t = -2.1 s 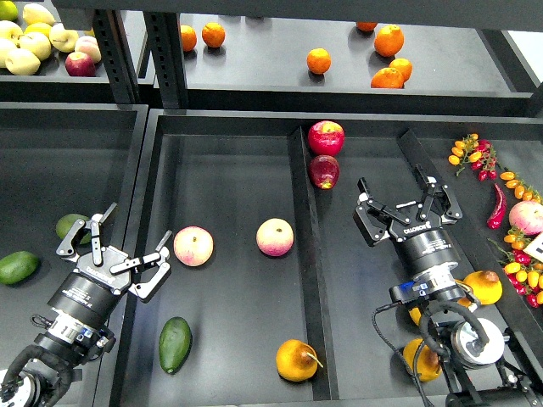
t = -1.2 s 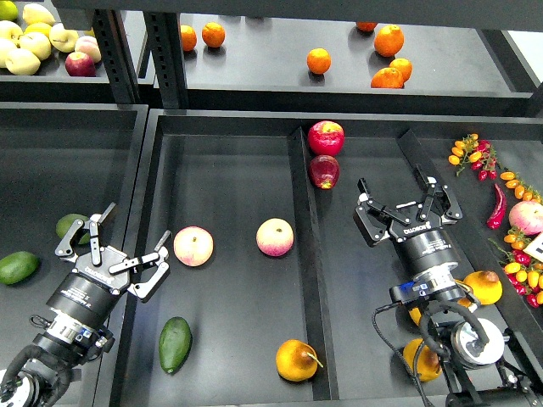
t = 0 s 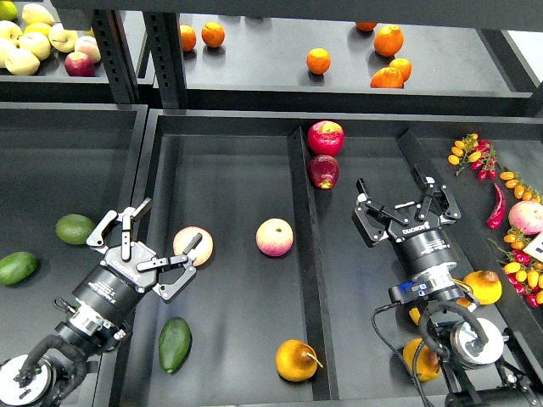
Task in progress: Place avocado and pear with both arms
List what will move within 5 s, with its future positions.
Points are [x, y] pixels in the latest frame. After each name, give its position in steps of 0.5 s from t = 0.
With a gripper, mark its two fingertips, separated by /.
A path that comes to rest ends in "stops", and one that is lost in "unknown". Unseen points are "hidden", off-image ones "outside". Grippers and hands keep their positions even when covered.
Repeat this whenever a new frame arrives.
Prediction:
robot's left gripper: [155, 217]/[200, 249] [151, 192]/[183, 239] [170, 207]/[163, 260] [192, 280]/[155, 314] [185, 323]/[139, 341] [193, 331]/[146, 343] [194, 330]/[148, 341] [195, 335]/[150, 347] [197, 336]/[152, 347] [191, 336]/[145, 347] [185, 343]/[140, 354]

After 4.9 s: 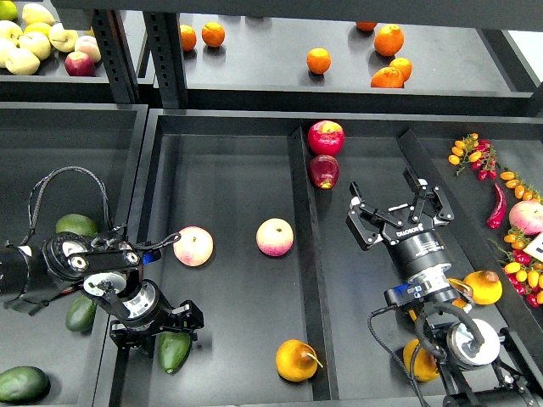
green avocado: [175, 344] [175, 344] [159, 308] [143, 273] [114, 257] [69, 282] [51, 306] [27, 315] [4, 324] [0, 327] hidden
robot's left gripper: [185, 342]/[140, 353] [183, 345]/[147, 354] [180, 346]/[161, 353] [184, 301]/[167, 308] [112, 248]/[94, 258] [68, 284]/[48, 293] [61, 301]/[32, 313] [65, 308]/[24, 325] [63, 257]/[20, 284] [53, 151]/[59, 201] [76, 178]/[117, 213]
robot's right gripper: [406, 178]/[357, 189] [406, 178]/[358, 189] [406, 178]/[358, 189] [407, 179]/[358, 190] [402, 181]/[354, 193] [402, 181]/[354, 193] [402, 183]/[354, 194] [402, 183]/[354, 195] [396, 188]/[348, 200] [352, 209]/[307, 228] [352, 220]/[316, 256]

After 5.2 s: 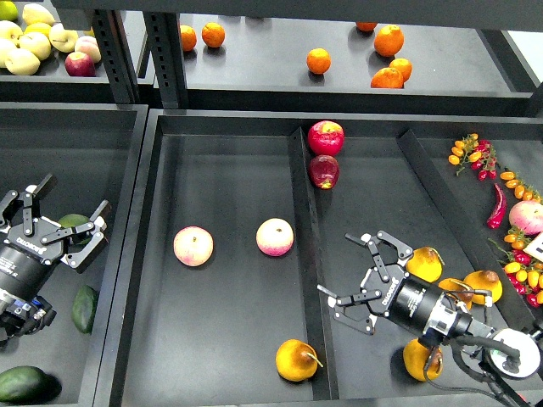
yellow-orange pear: [297, 360] [297, 360] [297, 360] [297, 360] [297, 360] [296, 359] [293, 352] [288, 343] [292, 325] [326, 304] [366, 326]
robot's left gripper: [67, 180]/[114, 207] [66, 196]/[117, 213] [87, 203]/[137, 222] [113, 213]/[160, 236] [114, 216]/[161, 239] [118, 221]/[164, 244] [117, 225]/[163, 248] [119, 225]/[165, 249] [122, 227]/[168, 250] [126, 229]/[172, 253] [134, 231]/[179, 257]
robot's right gripper: [353, 236]/[325, 279] [360, 300]/[365, 354] [333, 319]/[344, 370] [318, 326]/[330, 376] [314, 318]/[324, 366] [299, 319]/[308, 366] [292, 325]/[297, 357] [289, 329]/[290, 341] [281, 326]/[281, 336] [320, 288]/[320, 298] [369, 327]/[369, 337]

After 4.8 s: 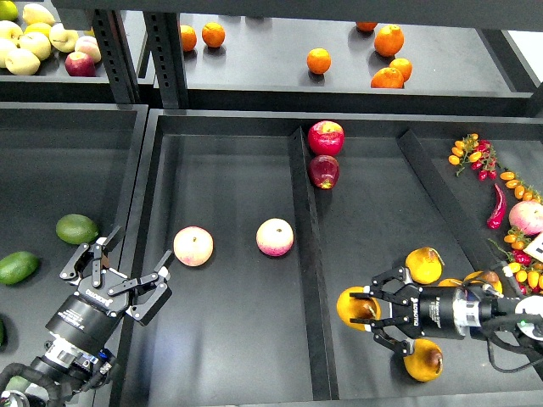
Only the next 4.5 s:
yellow-orange pear: [358, 309] [378, 354] [388, 354] stops
robot's left gripper: [133, 231]/[178, 257] [134, 231]/[179, 257] [138, 233]/[182, 259] [138, 233]/[182, 258] [138, 233]/[183, 259] [146, 228]/[190, 257] [153, 190]/[198, 222] [162, 190]/[205, 227] [141, 186]/[187, 221] [142, 186]/[188, 221]
robot's right gripper: [359, 298]/[358, 308] [379, 341]/[379, 352] [389, 342]/[389, 354] [391, 329]/[392, 365] [385, 257]/[374, 299] [364, 153]/[328, 182] [378, 168]/[337, 188] [369, 178]/[327, 198] [366, 210]/[323, 234] [403, 180]/[356, 193]

